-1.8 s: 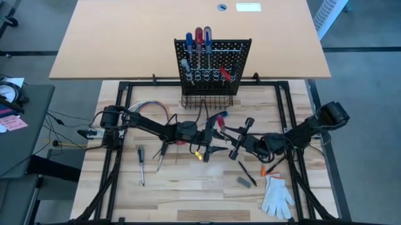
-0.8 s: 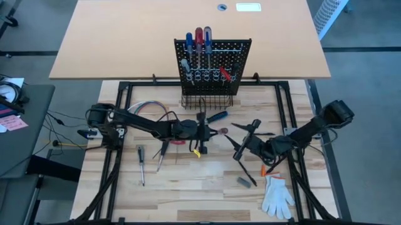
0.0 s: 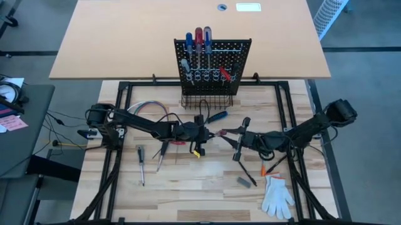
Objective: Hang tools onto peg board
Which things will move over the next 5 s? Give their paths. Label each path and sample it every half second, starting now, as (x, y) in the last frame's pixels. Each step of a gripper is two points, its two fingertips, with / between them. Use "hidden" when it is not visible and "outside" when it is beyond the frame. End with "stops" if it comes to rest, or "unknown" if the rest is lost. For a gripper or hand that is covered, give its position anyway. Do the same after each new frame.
red-handled screwdriver: (219, 134) (219, 135) (219, 136) (219, 137) (218, 141) (220, 142) (224, 140) (228, 134) stops
robot's left gripper: (215, 135)/(215, 135) (214, 135)/(214, 136) (215, 139)/(215, 140) (215, 139)/(215, 139) (214, 141)/(213, 141) (213, 142)/(213, 142) (218, 141)/(217, 146) (221, 136)/(221, 141) (218, 136)/(218, 141) (216, 133)/(216, 142) (217, 130)/(218, 138)
robot's right gripper: (220, 136)/(222, 130) (219, 140)/(222, 130) (218, 139)/(219, 134) (218, 143)/(219, 132) (218, 145)/(218, 136) (214, 146)/(214, 140) (221, 139)/(222, 134) (224, 131)/(225, 127) stops

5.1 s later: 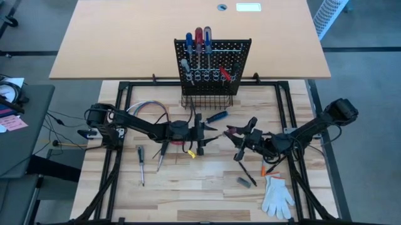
red-handled screwdriver: (228, 133) (228, 132) (227, 133) (227, 134) (226, 112) (225, 55) (222, 46) (221, 47) (217, 44) (217, 47) (217, 49)
robot's left gripper: (218, 130)/(218, 137) (219, 135)/(219, 137) (219, 134)/(219, 139) (219, 136)/(219, 137) (217, 118)/(217, 118) (220, 71)/(220, 71) (221, 64)/(221, 64) (218, 63)/(218, 63) (215, 60)/(215, 60) (215, 63)/(217, 65) (216, 74)/(221, 79)
robot's right gripper: (225, 130)/(227, 126) (225, 130)/(227, 126) (225, 130)/(227, 126) (224, 132)/(226, 127) (235, 138)/(241, 126) stops

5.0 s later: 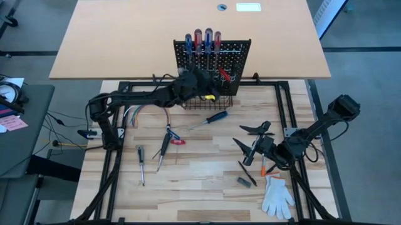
blue and black screwdriver: (210, 120) (210, 120) (210, 120) (210, 120) (210, 120) (212, 124) (216, 129) (216, 126) (211, 122) (213, 125) (214, 127)
robot's left gripper: (216, 74)/(221, 79) (219, 85)/(223, 92) (204, 104)/(207, 111) (189, 126)/(190, 132) (188, 125)/(190, 130) (188, 131)/(188, 133) (190, 136)/(190, 137) (191, 129)/(191, 129) (185, 131)/(185, 131) (187, 133)/(187, 133) (187, 133)/(187, 133)
robot's right gripper: (234, 138)/(240, 126) (234, 138)/(240, 126) (233, 139)/(239, 127) (222, 139)/(226, 128) (214, 148)/(219, 139) (213, 149)/(217, 139) (217, 153)/(220, 143) (220, 178)/(217, 165) (208, 148)/(210, 137) (216, 133)/(218, 120) (222, 126)/(224, 116)

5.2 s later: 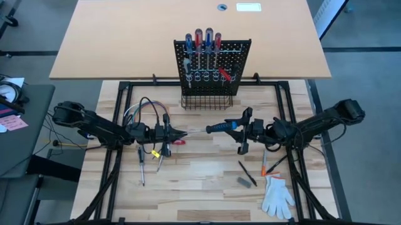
blue and black screwdriver: (214, 129) (221, 121) (221, 121) (219, 123) (221, 127) (232, 126) (238, 126) (235, 124) (232, 119) stops
robot's left gripper: (187, 133)/(187, 133) (185, 124)/(187, 129) (199, 130)/(200, 139) (210, 131)/(210, 137) (210, 136)/(210, 137) (212, 131)/(212, 131) (213, 127)/(213, 127) (211, 134)/(211, 134) (215, 131)/(216, 136) (211, 131)/(211, 132) (209, 134)/(209, 134)
robot's right gripper: (224, 125)/(225, 119) (221, 117)/(223, 110) (216, 119)/(218, 112) (217, 118)/(219, 112) (217, 122)/(219, 114) (238, 122)/(243, 108) (252, 133)/(259, 120) (253, 145)/(260, 134) (251, 144)/(258, 135) stops

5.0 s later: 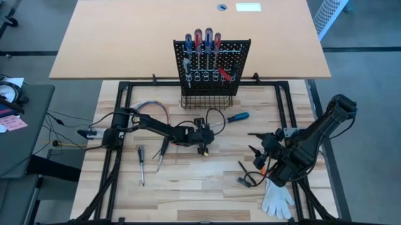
blue and black screwdriver: (230, 120) (234, 128) (235, 131) (236, 134) (236, 133) (234, 119) (237, 110) (235, 105) (224, 104) (227, 109) (229, 111)
black pen: (261, 134) (261, 134) (261, 134) (263, 137) (267, 142) stops
robot's left gripper: (209, 134)/(209, 134) (214, 131)/(214, 138) (213, 133)/(214, 139) (214, 137)/(214, 138) (214, 137)/(214, 137) (208, 130)/(208, 130) (214, 120)/(214, 120) (214, 114)/(214, 114) (199, 114)/(199, 114) (199, 115)/(199, 115) (201, 117)/(201, 117)
robot's right gripper: (249, 145)/(257, 135) (249, 145)/(257, 136) (249, 146)/(256, 136) (249, 146)/(256, 136) (250, 149)/(256, 138) (256, 156)/(261, 143) (249, 140)/(257, 130) (227, 159)/(229, 146) (229, 137)/(231, 125) (227, 127)/(226, 112) (234, 118)/(234, 103)

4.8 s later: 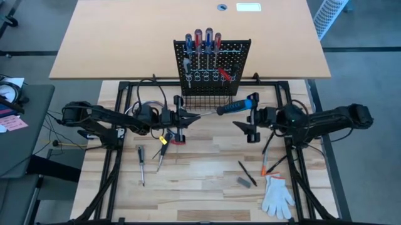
blue and black screwdriver: (227, 109) (232, 115) (235, 115) (236, 116) (234, 116) (234, 114) (234, 106) (233, 90) (230, 68) (228, 46) (226, 39)
robot's left gripper: (200, 116)/(200, 116) (204, 119)/(204, 119) (209, 121)/(209, 121) (216, 121)/(216, 122) (216, 119)/(216, 124) (217, 120)/(217, 120) (217, 117)/(217, 117) (218, 94)/(218, 94) (231, 76)/(231, 76) (226, 70)/(226, 70) (225, 70)/(225, 70)
robot's right gripper: (233, 121)/(233, 106) (233, 122)/(232, 107) (234, 127)/(233, 115) (229, 115)/(230, 109) (228, 116)/(230, 109) (228, 115)/(229, 109) (232, 119)/(235, 106) (236, 119)/(240, 104) (238, 128)/(241, 112) stops

